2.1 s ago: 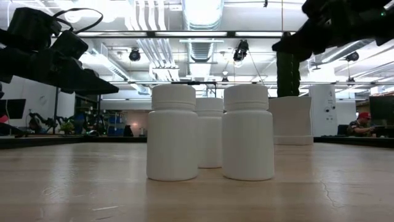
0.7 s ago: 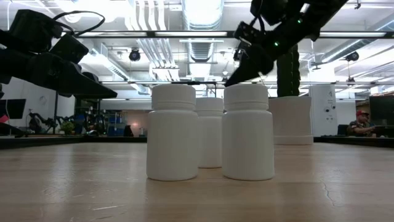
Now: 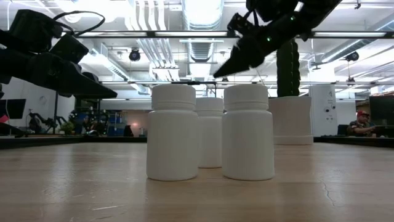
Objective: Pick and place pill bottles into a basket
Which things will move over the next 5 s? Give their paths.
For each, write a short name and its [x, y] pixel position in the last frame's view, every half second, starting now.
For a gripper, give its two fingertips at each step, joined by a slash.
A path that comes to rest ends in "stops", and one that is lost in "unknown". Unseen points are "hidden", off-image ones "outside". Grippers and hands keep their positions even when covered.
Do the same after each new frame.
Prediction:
robot's right gripper: [212, 75]/[213, 75] [207, 95]/[207, 93] [205, 89]/[204, 90] [199, 78]/[199, 81] [208, 88]/[207, 91] [209, 93]/[208, 96] [206, 114]/[205, 115] [204, 116]/[204, 116] [205, 116]/[204, 117] stops

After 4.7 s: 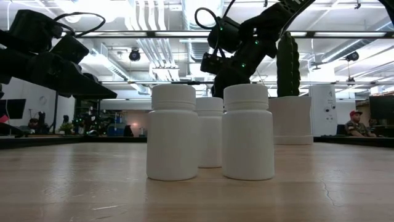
white pill bottle: hidden hidden hidden hidden hidden hidden hidden hidden [198, 79] [211, 76] [225, 77]
robot's right gripper: [205, 116]/[204, 117] [208, 119]/[207, 121] [207, 121]/[206, 122] [204, 119]/[203, 121] [205, 120]/[204, 121] [204, 119]/[204, 120] [200, 108]/[199, 109] [198, 93]/[196, 95] [197, 69]/[194, 73] [210, 27]/[204, 34] [226, 64]/[219, 70]

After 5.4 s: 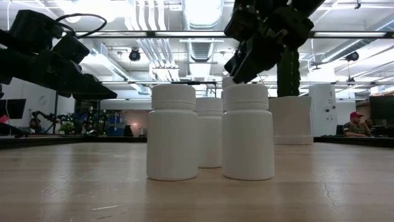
robot's right gripper: [234, 82]/[227, 87] [241, 95]/[234, 100] [244, 100]/[236, 105] [245, 99]/[236, 106] [245, 99]/[236, 106] [245, 98]/[235, 106] [245, 98]/[235, 105] [231, 92]/[223, 98] [229, 65]/[224, 75] [234, 80]/[229, 88] [228, 89]/[224, 94]

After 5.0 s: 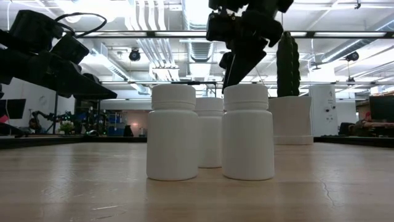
robot's right gripper: [228, 89]/[224, 94] [227, 100]/[222, 103] [228, 107]/[223, 110] [227, 101]/[220, 105] [215, 98]/[210, 102] [211, 104]/[208, 107] [210, 109]/[206, 113] [209, 107]/[205, 112] [219, 110]/[214, 114] [208, 100]/[205, 104] [207, 99]/[205, 104]

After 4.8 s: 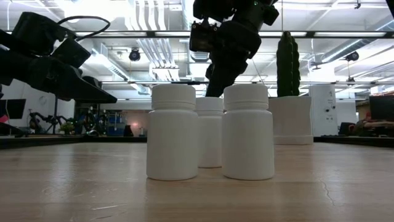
robot's right gripper: [207, 99]/[205, 104] [205, 98]/[204, 104] [200, 97]/[200, 103] [205, 100]/[206, 107] [216, 108]/[215, 112] [216, 130]/[215, 134] [215, 129]/[213, 132] [213, 132]/[213, 133] [216, 140]/[216, 141] [217, 141]/[217, 142] [214, 138]/[214, 138]

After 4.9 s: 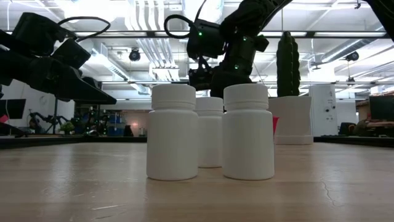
white pill bottle: hidden hidden [201, 104] [190, 77] [183, 56] [185, 57] [185, 57] [183, 51] [181, 46] [179, 44] [177, 43]
robot's left gripper: [116, 101]/[107, 98] [116, 101]/[108, 98] [122, 81]/[111, 78] [129, 67]/[119, 63] [148, 65]/[139, 64] [162, 59]/[154, 68] [164, 45]/[157, 58] [166, 33]/[159, 48] [173, 34]/[169, 50] [174, 34]/[172, 51] [174, 33]/[172, 49]
robot's right gripper: [215, 140]/[215, 140] [208, 120]/[209, 122] [206, 105]/[206, 107] [198, 78]/[197, 80] [189, 57]/[189, 60] [192, 58]/[191, 60] [191, 58]/[191, 60] [187, 49]/[187, 52] [187, 47]/[187, 50] [183, 43]/[183, 47] [182, 43]/[182, 46]

